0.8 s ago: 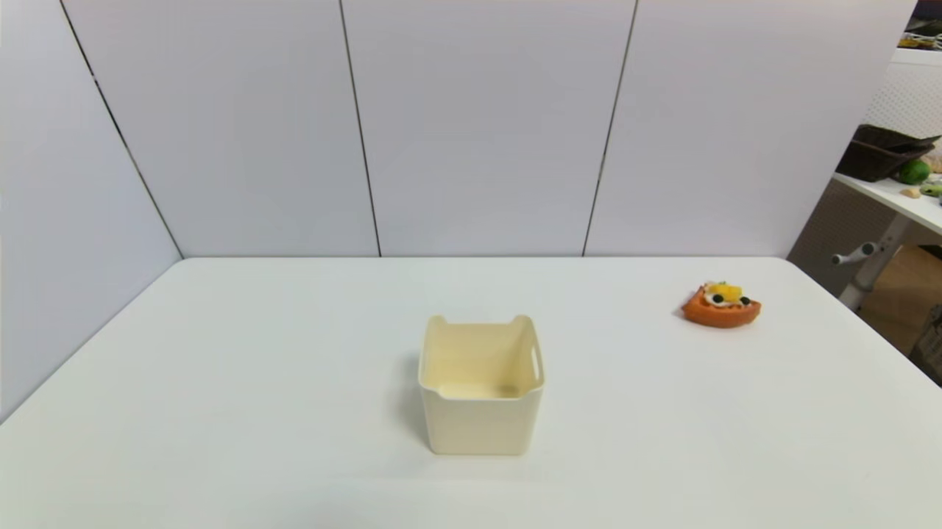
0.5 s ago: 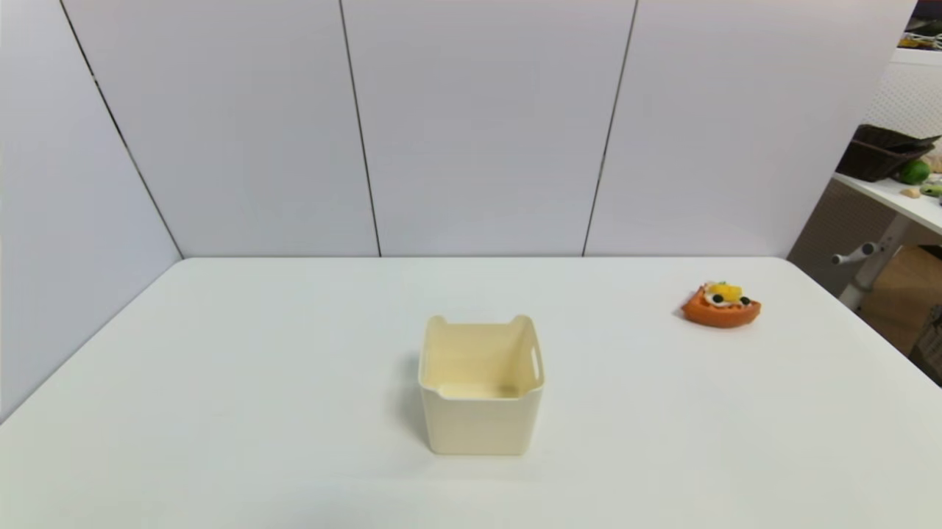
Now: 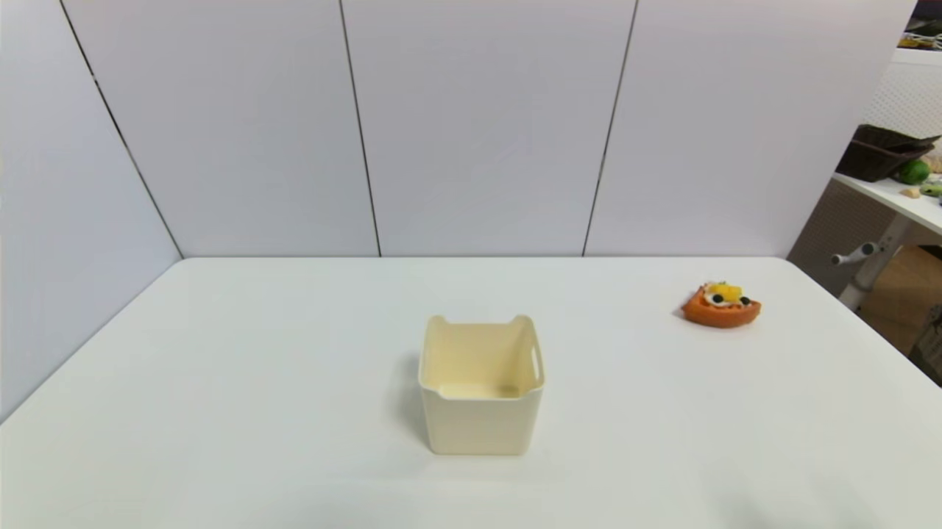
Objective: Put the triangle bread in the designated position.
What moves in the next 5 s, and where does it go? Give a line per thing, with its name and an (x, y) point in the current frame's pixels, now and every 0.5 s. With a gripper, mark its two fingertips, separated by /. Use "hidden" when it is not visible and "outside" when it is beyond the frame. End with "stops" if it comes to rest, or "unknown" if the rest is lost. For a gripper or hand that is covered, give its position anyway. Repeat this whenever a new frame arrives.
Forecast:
triangle waffle bread with fruit topping: (721, 306) (721, 306) (721, 306) (721, 306) (721, 306) (721, 306) (722, 301) (726, 285) (724, 275) (686, 307) (649, 339)
robot's right gripper: outside (854, 193)/outside (761, 208)/(843, 198) (770, 297)/(805, 259) (746, 308)/(774, 275) (723, 315)/(749, 284) (720, 317)/(737, 295) (725, 310)/(738, 295) (727, 273)/(740, 255) (689, 293)/(697, 271) (655, 354)/(659, 325)

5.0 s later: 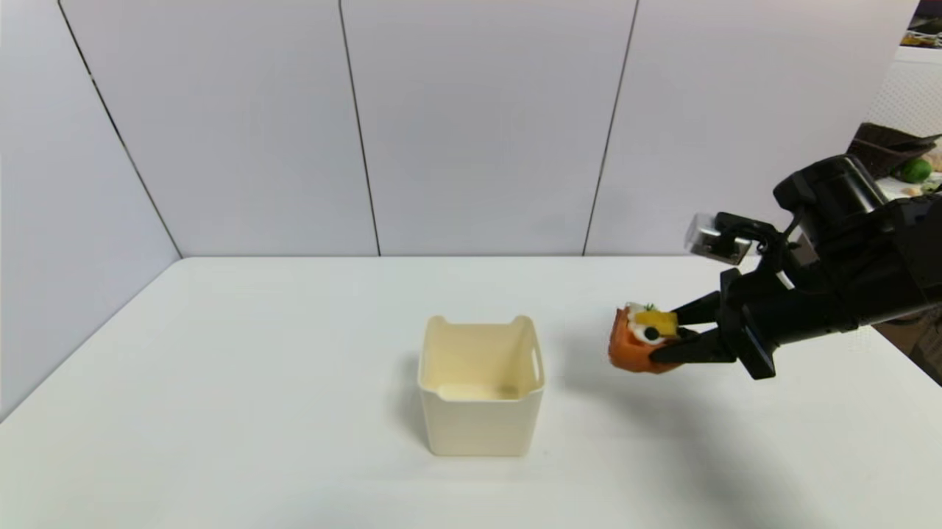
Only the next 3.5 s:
triangle waffle bread with fruit topping: (649, 339) (629, 356) (609, 372) (593, 385) stops
robot's right gripper: (655, 354)/(659, 325) (624, 405)/(626, 372) (603, 400)/(606, 363) (605, 409)/(610, 354) (661, 382)/(679, 321) (841, 364)/(919, 311) outside outside

